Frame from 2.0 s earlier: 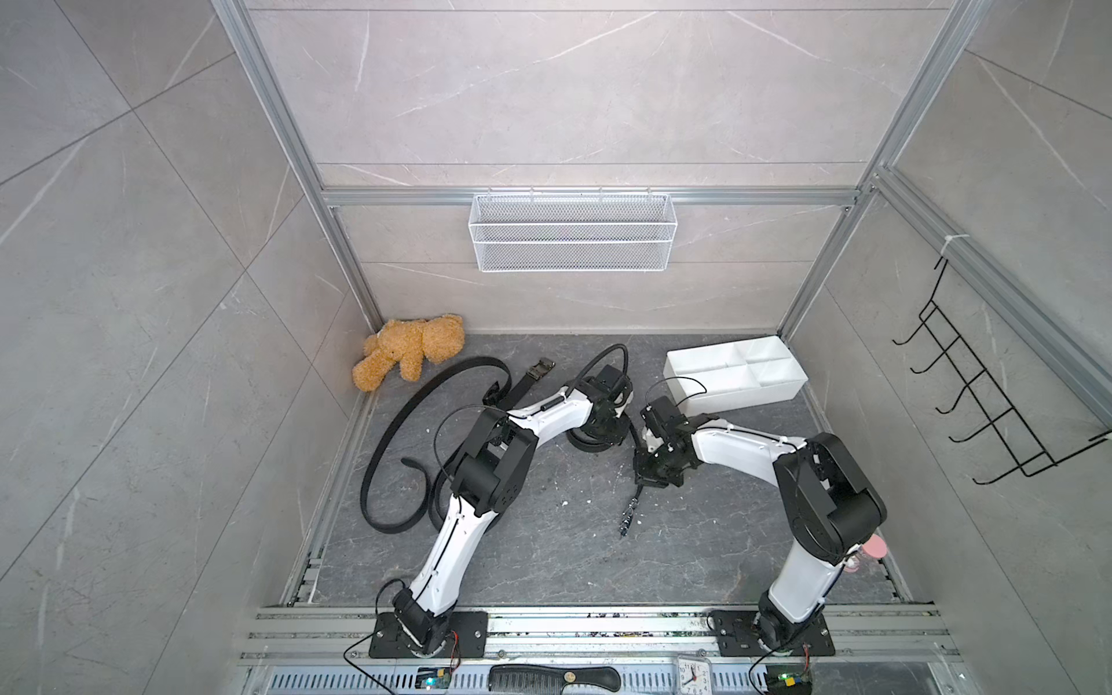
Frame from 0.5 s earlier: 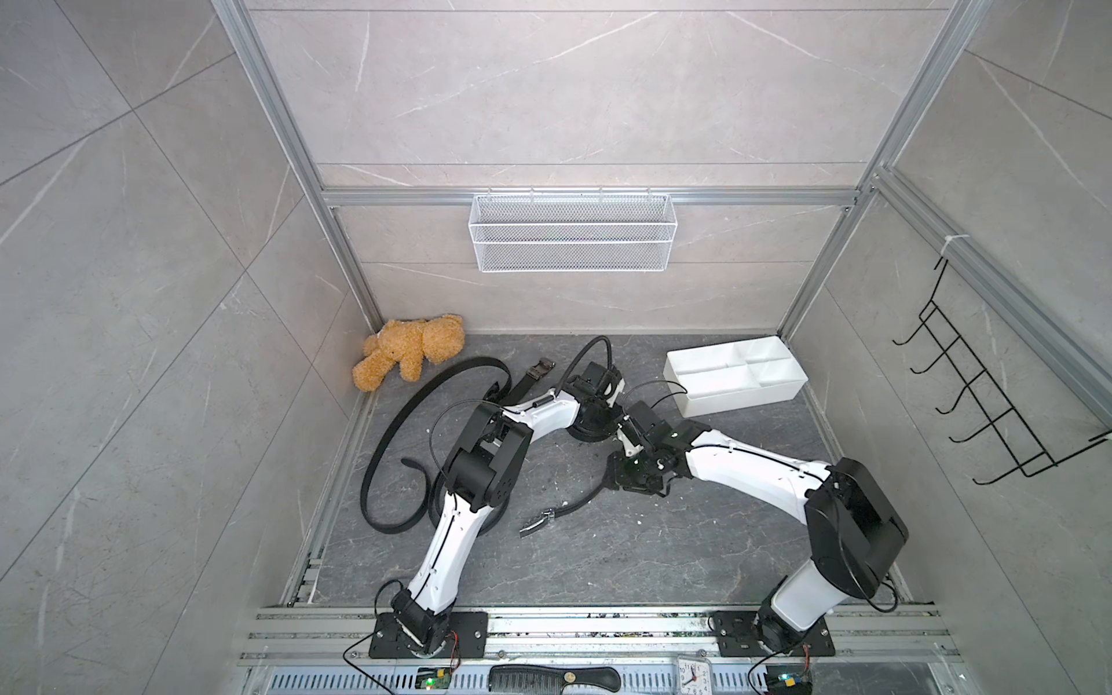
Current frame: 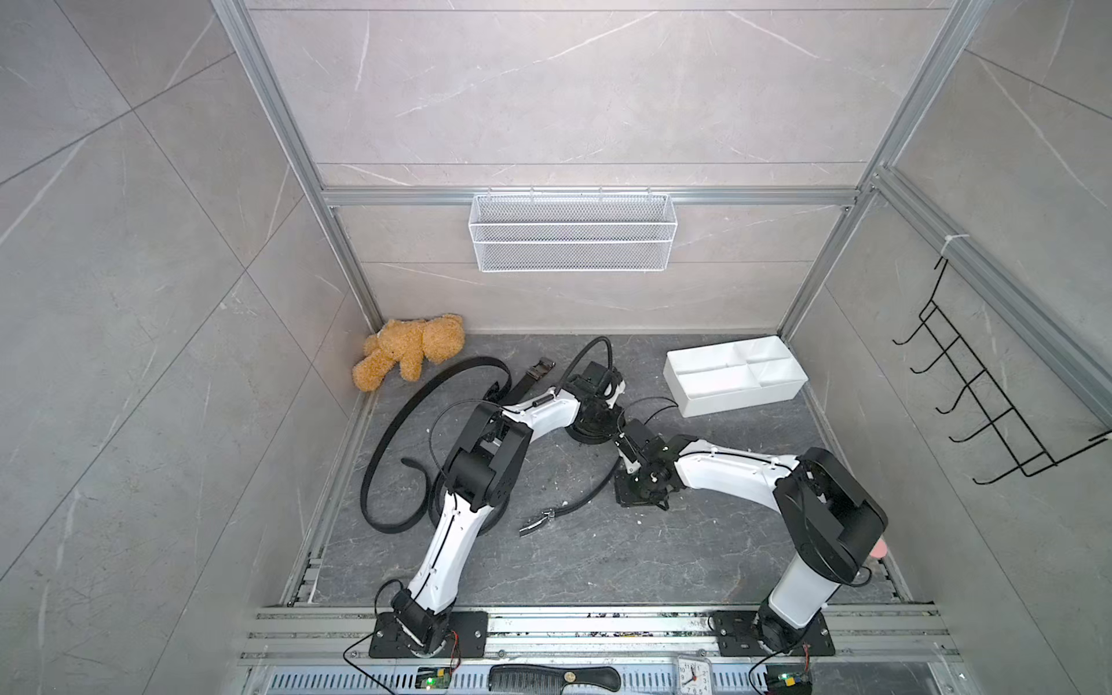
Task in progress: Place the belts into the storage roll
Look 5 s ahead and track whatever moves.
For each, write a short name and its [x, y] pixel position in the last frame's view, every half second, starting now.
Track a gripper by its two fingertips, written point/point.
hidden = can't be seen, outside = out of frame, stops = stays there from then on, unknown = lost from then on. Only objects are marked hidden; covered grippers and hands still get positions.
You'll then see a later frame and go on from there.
black belt with silver buckle: [586, 459] [582, 459] [582, 459] [582, 459] [589, 464] [599, 471] [610, 478] [611, 486] [610, 493] stops
robot's left gripper: [619, 431]/[624, 432] [601, 430]/[620, 433] [597, 419]/[628, 427] [585, 492]/[610, 506] [575, 494]/[595, 506] [574, 494]/[575, 495] [559, 474]/[560, 475] [571, 434]/[572, 435] [597, 436]/[598, 437] [577, 417]/[598, 442] [547, 378]/[585, 394]
robot's right gripper: [616, 499]/[630, 498] [605, 488]/[621, 487] [632, 437]/[653, 440] [606, 410]/[627, 410] [610, 433]/[627, 430] [640, 472]/[655, 469] [659, 498]/[677, 497] [640, 513]/[656, 510] [623, 526]/[638, 520] [622, 539]/[638, 532] [618, 546]/[635, 540]

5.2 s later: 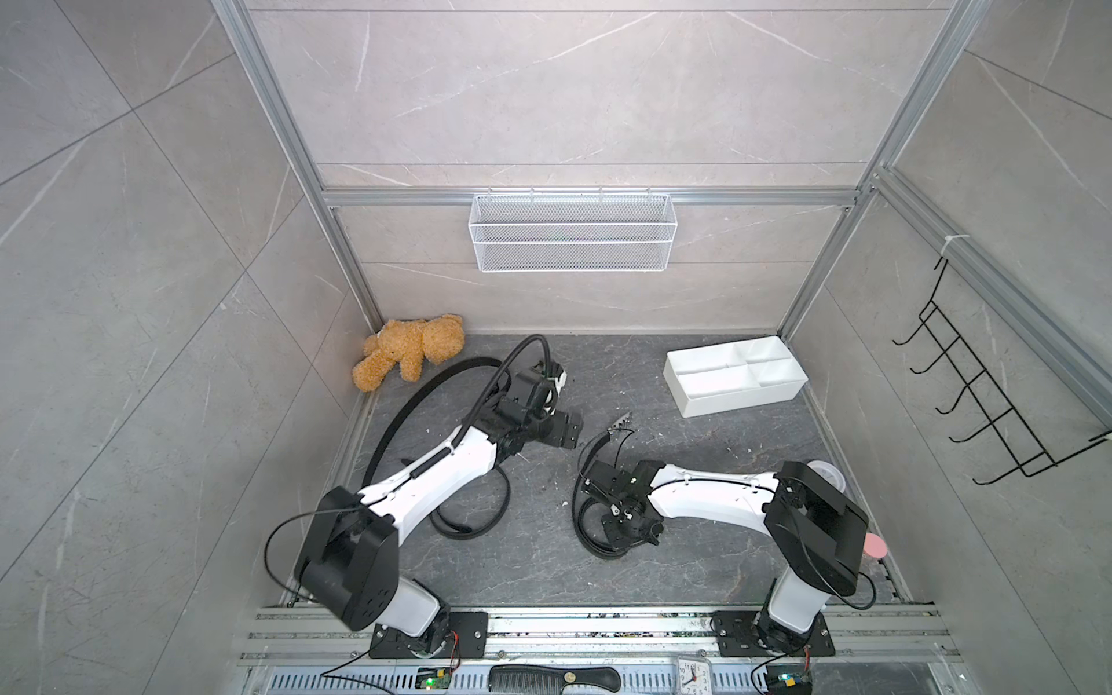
robot's left gripper: [544, 417]/[583, 428] [551, 516]/[592, 522] [574, 510]/[589, 512] [581, 512]/[585, 513] [581, 511]/[585, 513] [580, 510]/[583, 512] [578, 501]/[582, 503] stops
robot's right gripper: [618, 547]/[635, 540] [618, 547]/[636, 541] [615, 548]/[636, 540] [638, 514]/[665, 511] [613, 432]/[643, 434] [622, 452]/[651, 451] [640, 519]/[672, 522] [662, 508]/[698, 510] [649, 457]/[671, 458] [651, 512]/[667, 516] [641, 533]/[659, 544]

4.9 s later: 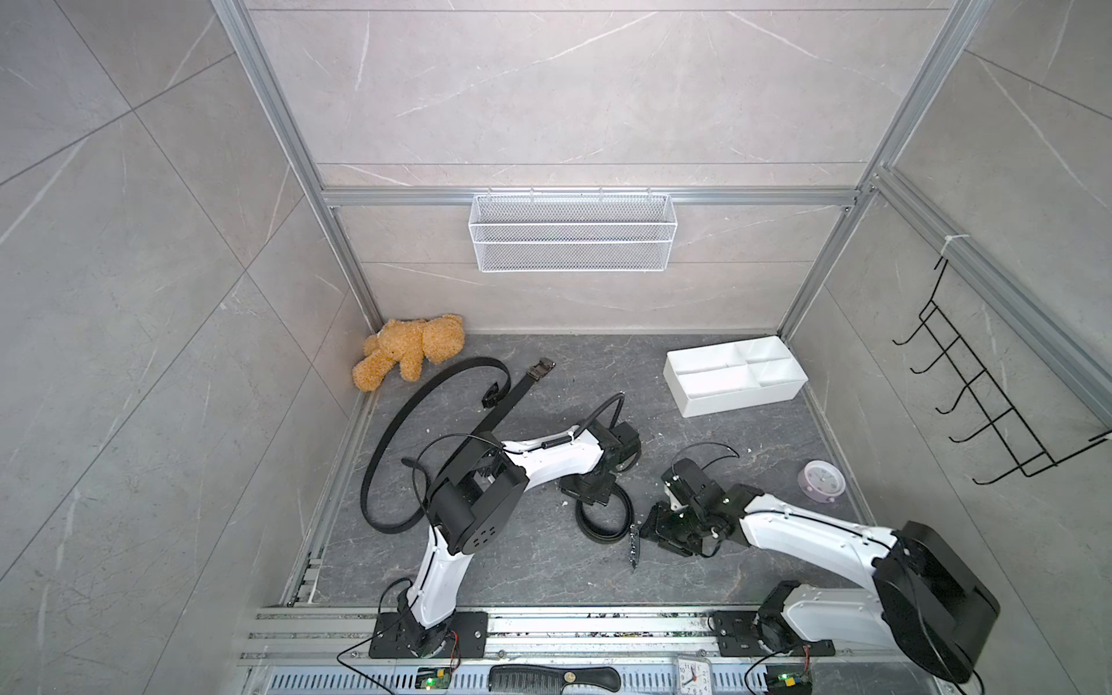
robot's right gripper: [640, 535]/[658, 544] [634, 519]/[659, 532] [623, 491]/[656, 490] [623, 506]/[653, 504] [608, 523]/[638, 523] [611, 519]/[634, 522] [622, 519]/[634, 521] stops

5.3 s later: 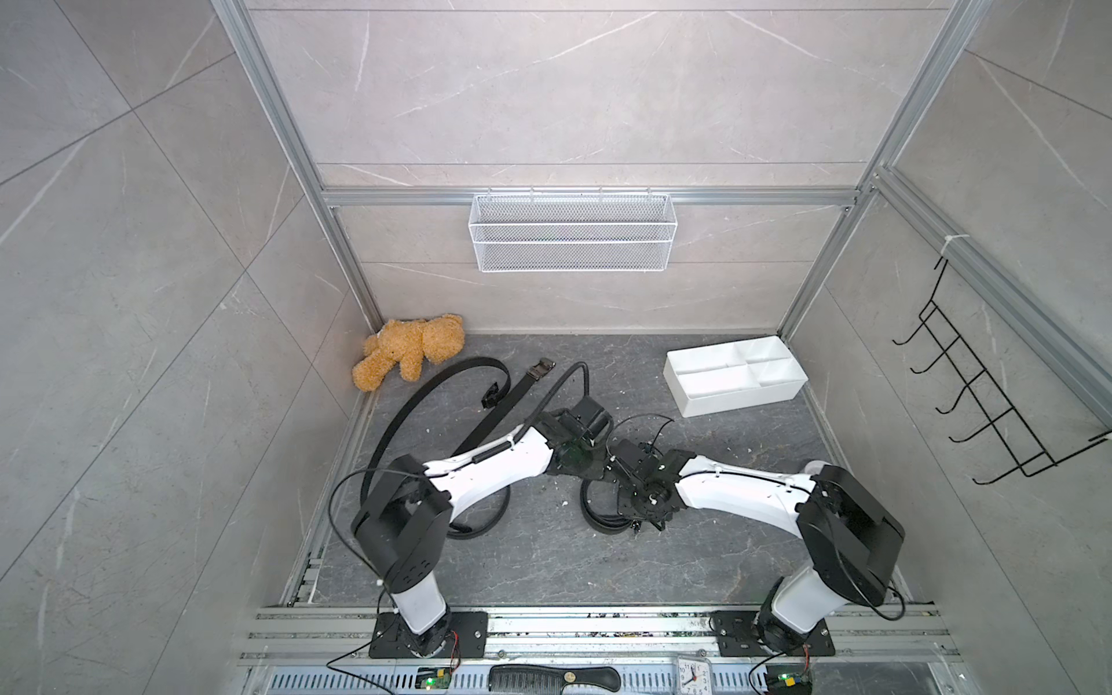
black belt with silver buckle: [610, 504] [649, 429] [686, 368] [696, 338] [694, 337] [692, 346] [677, 358] [666, 365] stops
white divided storage box: [735, 374] [735, 374] [735, 374] [735, 374] [734, 374] [732, 375] [717, 387] [695, 391] stops
robot's left gripper: [575, 466]/[617, 470] [548, 435]/[592, 433] [540, 463]/[582, 462] [539, 467]/[580, 467] [538, 467]/[579, 467] [539, 466]/[580, 466] [536, 469]/[577, 468] [534, 470]/[575, 469] [533, 469]/[574, 468] [532, 468]/[573, 467] [495, 476]/[539, 467]
robot's right gripper: [630, 508]/[640, 510] [666, 447]/[676, 451] [703, 368]/[711, 373] [706, 343]/[713, 348] [720, 336]/[729, 338] [708, 345]/[717, 344] [682, 358]/[691, 355] [683, 361]/[692, 359] [673, 362]/[699, 355] [679, 361]/[715, 355] [671, 385]/[711, 383]

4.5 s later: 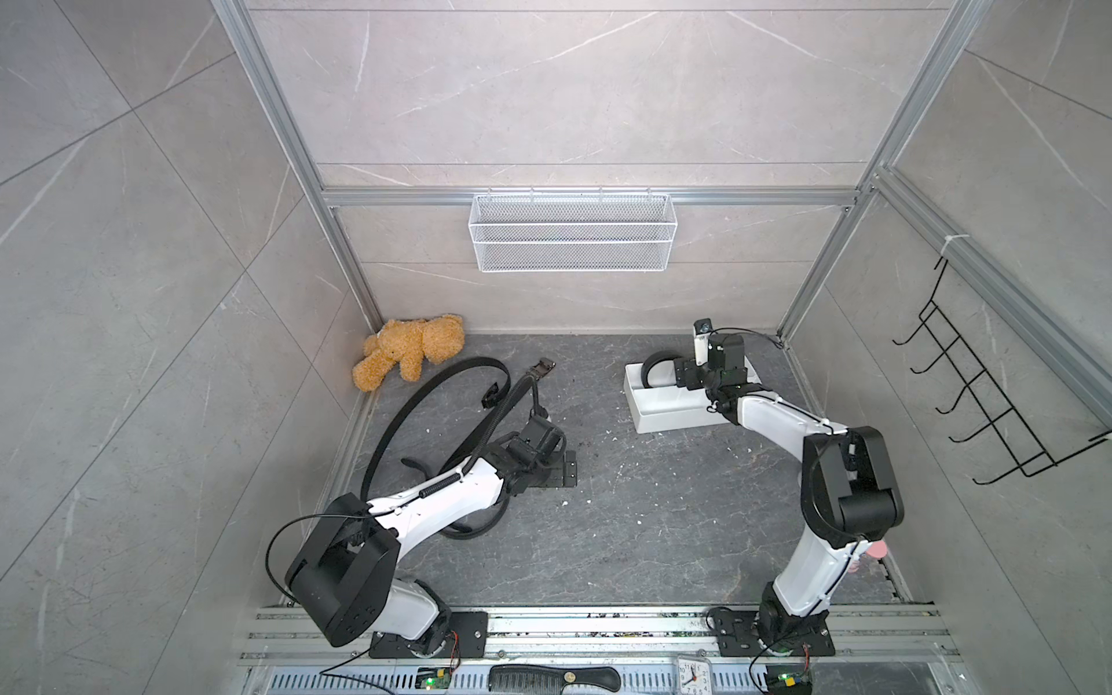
black belt with dark buckle: [481, 457] [481, 457] [483, 458] [493, 468] [497, 478] [500, 487] [499, 490] [499, 490] [505, 488] [512, 486] [520, 483]
robot's left gripper: [532, 468]/[573, 467] [495, 476]/[539, 467] [502, 516]/[539, 508] [523, 539]/[556, 536] [515, 581]/[551, 574] [502, 581]/[544, 572] [484, 578]/[524, 561] [443, 542]/[477, 515] [466, 478]/[490, 466] [471, 471]/[495, 465] [515, 450]/[516, 450]
robot's right gripper: [679, 361]/[715, 355] [671, 385]/[712, 383] [659, 438]/[698, 437] [573, 399]/[606, 395] [506, 401]/[540, 392] [495, 436]/[527, 421] [512, 436]/[538, 423] [519, 423]/[549, 411] [520, 422]/[552, 411] [550, 397]/[586, 388] [571, 383]/[608, 375]

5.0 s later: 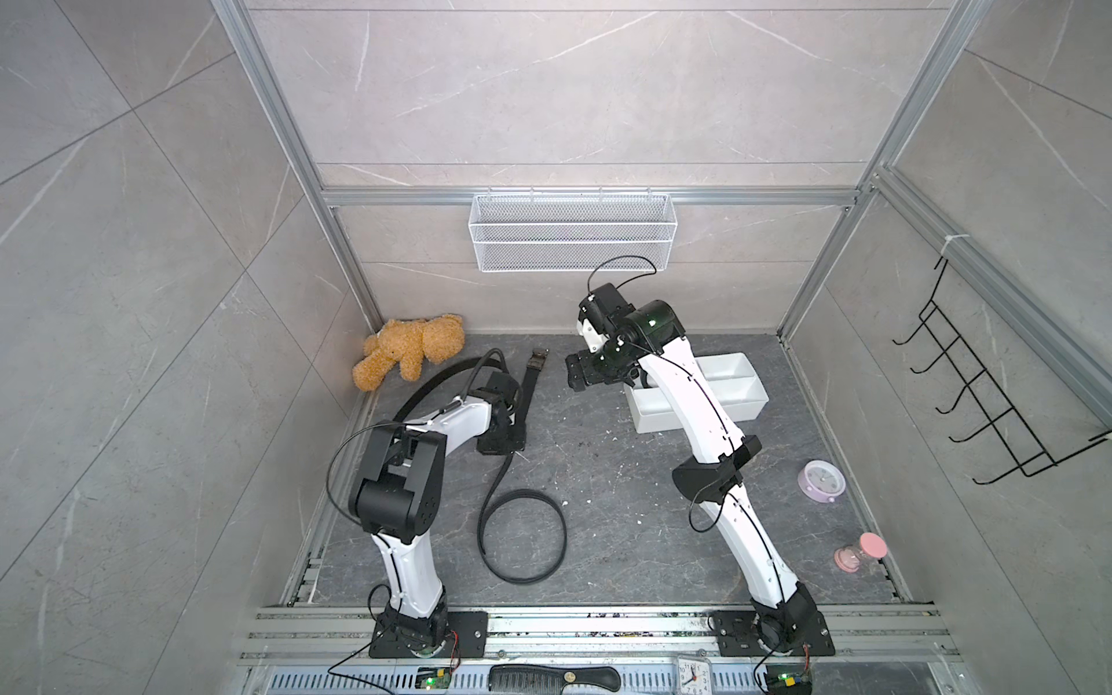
black belt with dark buckle: [520, 483] [539, 467] [558, 450] [559, 449] [560, 449] [561, 449] [561, 451] [562, 457] [570, 475] [573, 489] [564, 489]
robot's left gripper: [515, 450]/[516, 450] [560, 408]/[585, 419] [537, 446]/[573, 457] [531, 471]/[559, 487] [545, 480]/[548, 481] [533, 503]/[534, 504] [528, 508]/[530, 508] [512, 506]/[513, 505] [513, 505]/[514, 505] [512, 503]/[513, 503] [512, 494]/[513, 494]
robot's right gripper: [571, 383]/[608, 375] [638, 367]/[680, 364] [627, 431]/[664, 430] [615, 422]/[649, 422] [596, 410]/[629, 409] [540, 408]/[573, 402] [550, 429]/[581, 421] [572, 455]/[599, 448] [612, 481]/[641, 478] [620, 519]/[646, 516] [581, 559]/[613, 548]

